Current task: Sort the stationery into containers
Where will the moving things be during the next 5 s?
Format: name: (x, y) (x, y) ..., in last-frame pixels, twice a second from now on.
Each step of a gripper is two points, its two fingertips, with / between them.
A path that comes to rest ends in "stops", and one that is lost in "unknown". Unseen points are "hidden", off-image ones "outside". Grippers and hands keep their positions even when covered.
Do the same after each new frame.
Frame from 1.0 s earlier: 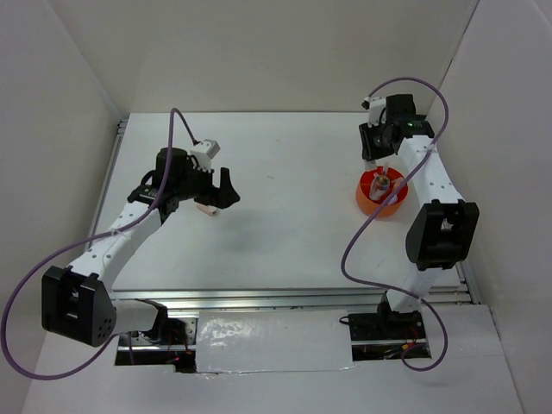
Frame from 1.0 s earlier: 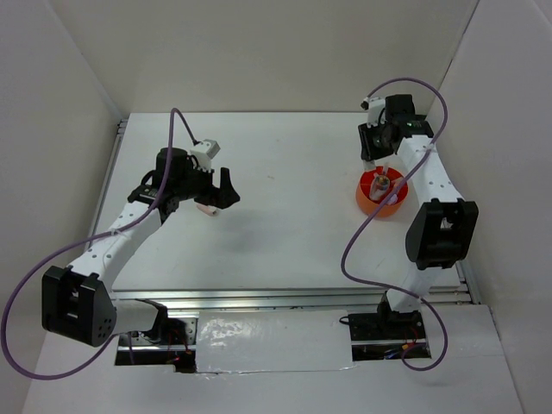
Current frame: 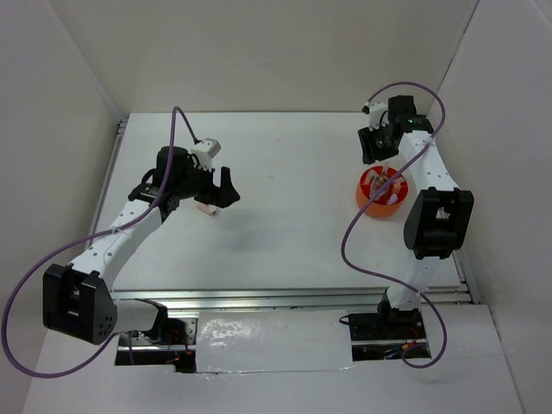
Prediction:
pink mini stapler: (207, 208) (207, 208) (207, 208) (207, 208) (207, 208) (207, 208) (208, 207) (213, 194) (218, 167) (228, 150) (241, 157)
robot's left gripper: (217, 189)/(239, 196) (201, 189)/(224, 198) (184, 194)/(193, 204) (197, 183)/(197, 191) (204, 190)/(202, 201) (210, 193)/(207, 203) (212, 199)/(211, 203) (215, 195)/(215, 197) (207, 154)/(209, 155) (222, 149)/(224, 148) (234, 157)/(236, 156)
robot's right gripper: (365, 162)/(377, 158) (365, 147)/(379, 142) (344, 146)/(357, 140) (340, 156)/(352, 150) (339, 161)/(351, 156) (339, 163)/(351, 158) (339, 166)/(350, 161) (338, 167)/(349, 162) (311, 158)/(328, 155) (257, 161)/(272, 162) (240, 161)/(255, 161)

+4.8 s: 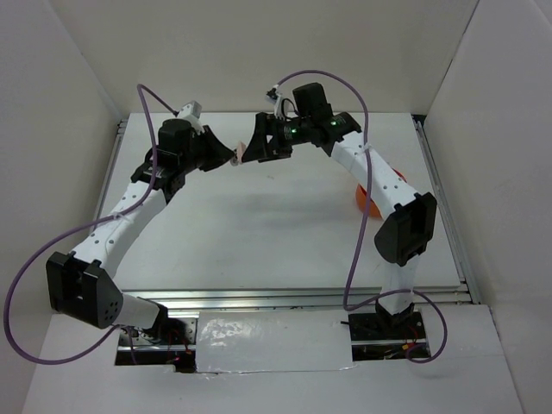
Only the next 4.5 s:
pink mini stapler: (238, 154) (247, 161) (260, 158) (334, 143) (355, 154) (365, 162) (371, 170) (369, 176) stops
robot's left gripper: (231, 153)/(233, 153) (239, 160)/(241, 159) (230, 162)/(250, 156) (216, 165)/(243, 160) (211, 169)/(239, 164) (206, 170)/(234, 165) (207, 171)/(234, 166) (206, 171)/(234, 166) (206, 171)/(234, 166) (186, 170)/(215, 172)
robot's right gripper: (243, 159)/(258, 159) (240, 165)/(255, 167) (249, 166)/(254, 167) (333, 145)/(339, 147) (354, 160)/(360, 162) (365, 165)/(371, 167) (371, 171)/(377, 174) (369, 173)/(377, 176) (361, 168)/(374, 173) (323, 143)/(356, 135)

